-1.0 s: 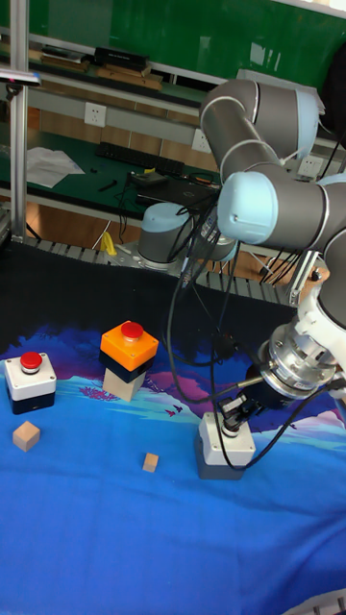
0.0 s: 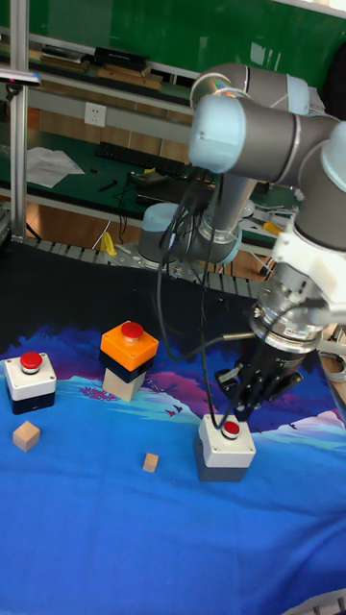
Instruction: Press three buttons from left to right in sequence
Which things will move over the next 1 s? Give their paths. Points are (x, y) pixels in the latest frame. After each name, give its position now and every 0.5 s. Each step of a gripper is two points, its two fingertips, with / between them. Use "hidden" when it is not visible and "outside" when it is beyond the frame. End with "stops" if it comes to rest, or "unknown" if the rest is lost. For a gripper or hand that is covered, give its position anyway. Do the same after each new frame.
black robot gripper: (238, 419)/(243, 420) (210, 429)/(215, 430) (174, 442)/(180, 442)

